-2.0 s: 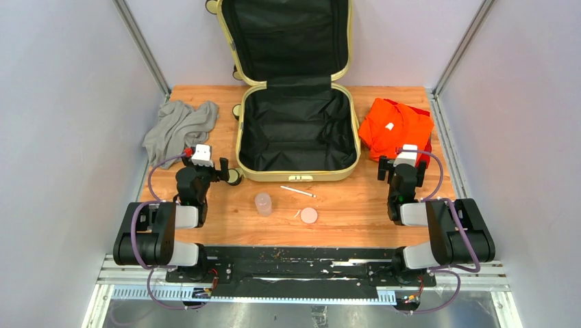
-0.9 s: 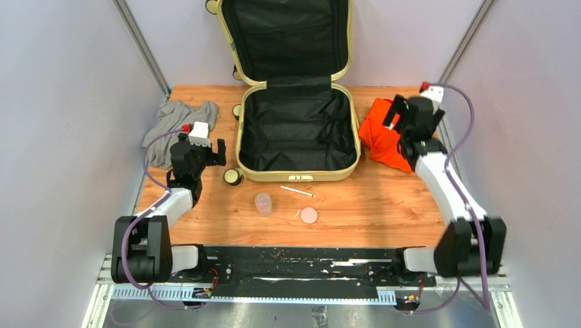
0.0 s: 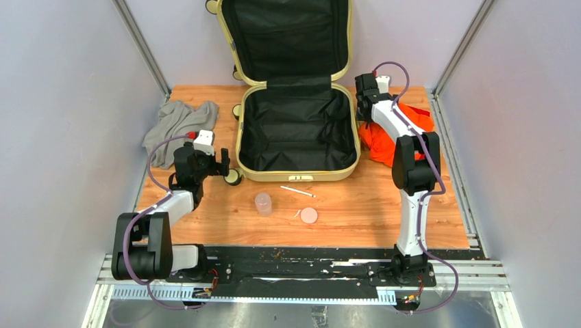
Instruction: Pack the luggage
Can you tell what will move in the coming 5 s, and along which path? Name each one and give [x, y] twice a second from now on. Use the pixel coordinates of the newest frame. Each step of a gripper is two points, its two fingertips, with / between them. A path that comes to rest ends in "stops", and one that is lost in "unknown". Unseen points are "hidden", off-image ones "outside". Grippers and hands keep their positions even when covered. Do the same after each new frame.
robot's right gripper: [370, 119]/[392, 121] [374, 119]/[398, 121] [374, 111]/[398, 115] [371, 120]/[394, 124] [385, 129]/[393, 130] [386, 127]/[394, 129] [390, 128]/[391, 128] [406, 115]/[406, 115] [402, 111]/[402, 112] [385, 112]/[404, 124] [424, 127]/[438, 147]

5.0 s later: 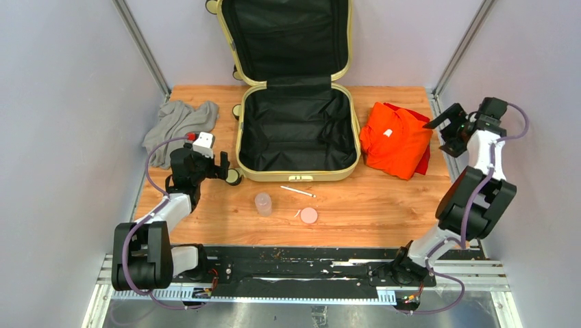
orange shirt: [396, 140] [396, 140] [393, 139] [390, 137] [390, 138] [383, 113] [322, 104] [286, 120] [280, 134] [292, 139] [297, 139]
robot's right gripper: [425, 126]/[439, 146] [412, 135]/[424, 152] [408, 132]/[412, 138] [402, 127]/[405, 132] [400, 136]/[402, 139] [389, 103]/[390, 104] [321, 85]/[323, 85] [279, 106]/[281, 105] [268, 117]/[270, 117] [298, 133]/[300, 133] [312, 132]/[319, 133]

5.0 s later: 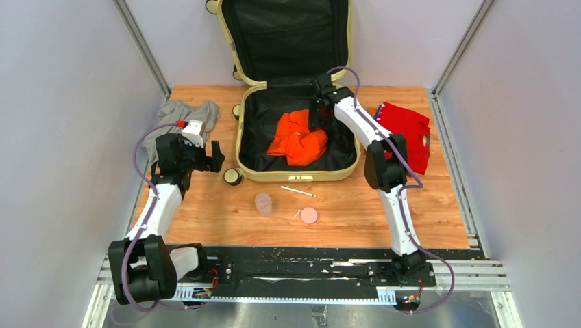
orange shirt: [297, 139] [297, 139] [297, 139] [294, 139] [291, 139] [286, 138] stops
robot's right gripper: [313, 131]/[325, 132] [281, 116]/[307, 113] [275, 136]/[292, 134] [275, 135]/[285, 134] [268, 136]/[268, 136] [247, 126]/[258, 129] [272, 105]/[276, 107] [282, 130]/[286, 132] [302, 96]/[324, 101] [368, 133]/[386, 137] [374, 124]/[386, 126]

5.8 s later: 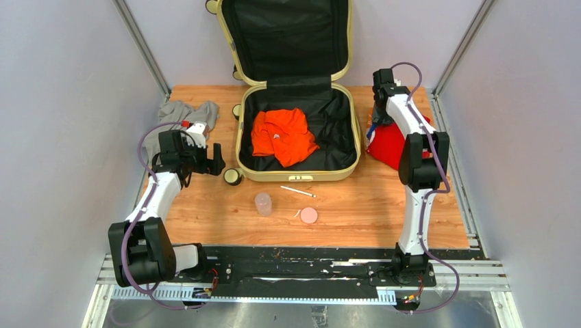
red garment with white print: [397, 141] [384, 136] [372, 131] [353, 122] [322, 128] [293, 133] [285, 137] stops
robot's right gripper: [381, 125]/[385, 126] [395, 120]/[395, 120] [391, 120]/[391, 120] [348, 104]/[348, 104] [296, 109]/[296, 109] [277, 110]/[277, 110] [256, 130]/[268, 135] [256, 129]/[259, 131] [256, 128]/[271, 136] [361, 97]/[385, 106] [368, 122]/[389, 128]

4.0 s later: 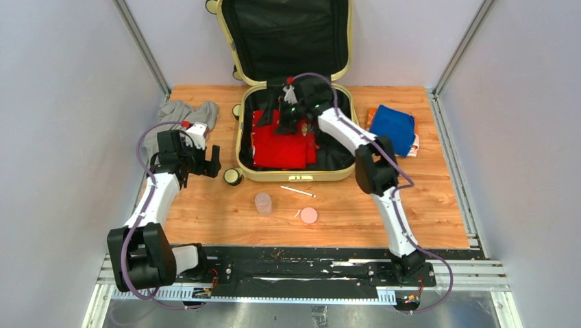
blue cloth: [392, 130] [392, 130] [390, 133] [389, 135] [395, 135] [393, 127] [353, 106] [323, 108] [300, 120] [276, 131] [270, 134]
robot's right gripper: [258, 125]/[274, 132] [365, 103]/[389, 112] [368, 121]/[389, 126] [370, 130]/[386, 133] [379, 130]/[380, 130] [391, 122]/[391, 122] [357, 102]/[357, 102] [289, 117]/[289, 117] [262, 132]/[263, 132] [248, 132]/[265, 136] [267, 141]/[270, 141]

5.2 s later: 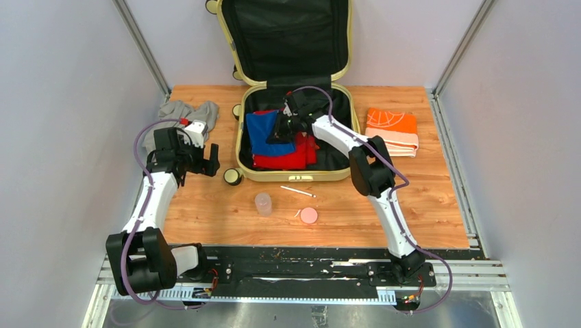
orange and white towel: [392, 132] [392, 132] [392, 132] [392, 134] [391, 140] [371, 126] [326, 117] [288, 129] [281, 127] [278, 125] [276, 124]
robot's right gripper: [268, 142]/[270, 143] [326, 100]/[348, 109] [366, 117]/[387, 126] [366, 124]/[386, 129] [378, 133]/[379, 133] [377, 109]/[378, 110] [311, 100]/[312, 100] [277, 119]/[278, 119] [253, 115]/[268, 120] [260, 125]/[265, 127] [263, 133]/[267, 134]

